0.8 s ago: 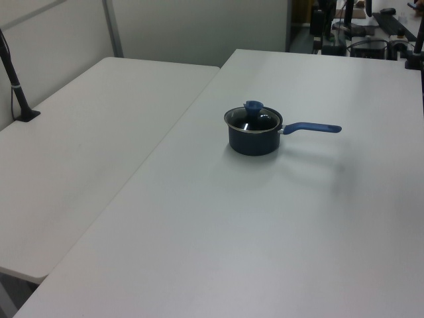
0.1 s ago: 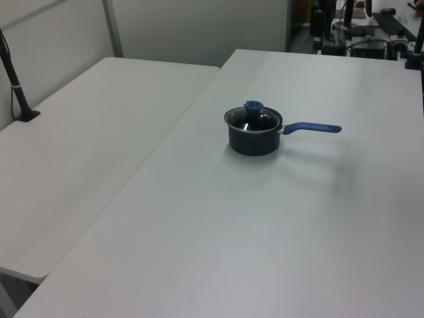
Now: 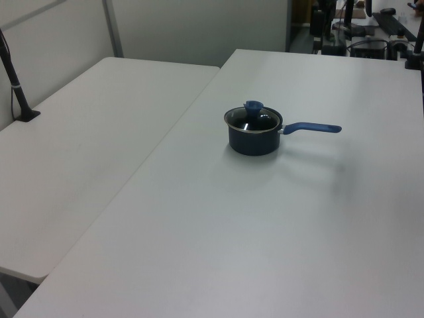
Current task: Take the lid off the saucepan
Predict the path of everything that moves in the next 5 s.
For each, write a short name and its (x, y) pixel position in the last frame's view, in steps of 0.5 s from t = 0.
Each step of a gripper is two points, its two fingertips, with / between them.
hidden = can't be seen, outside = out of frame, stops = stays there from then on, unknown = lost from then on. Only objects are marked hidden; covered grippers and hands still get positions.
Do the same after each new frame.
glass lid with blue knob: (252, 118) (252, 118) (252, 118) (252, 118) (252, 118) (252, 118) (253, 116) (272, 101) (304, 99) (337, 111) (336, 117)
gripper: (325, 37)/(317, 50) (325, 37)/(317, 49) (307, 41)/(296, 53) (275, 77)/(258, 85) (264, 101)/(245, 108) (260, 107)/(242, 114) (257, 106)/(244, 112) (265, 97)/(253, 103) (315, 67)/(308, 76) (334, 100)/(330, 110) (334, 104)/(330, 116)

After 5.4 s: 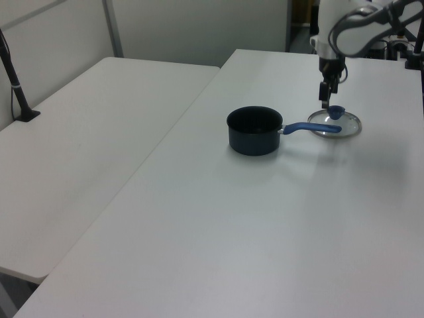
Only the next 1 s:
gripper: (334, 94)/(326, 109) (333, 42)/(319, 53) (327, 36)/(315, 47)

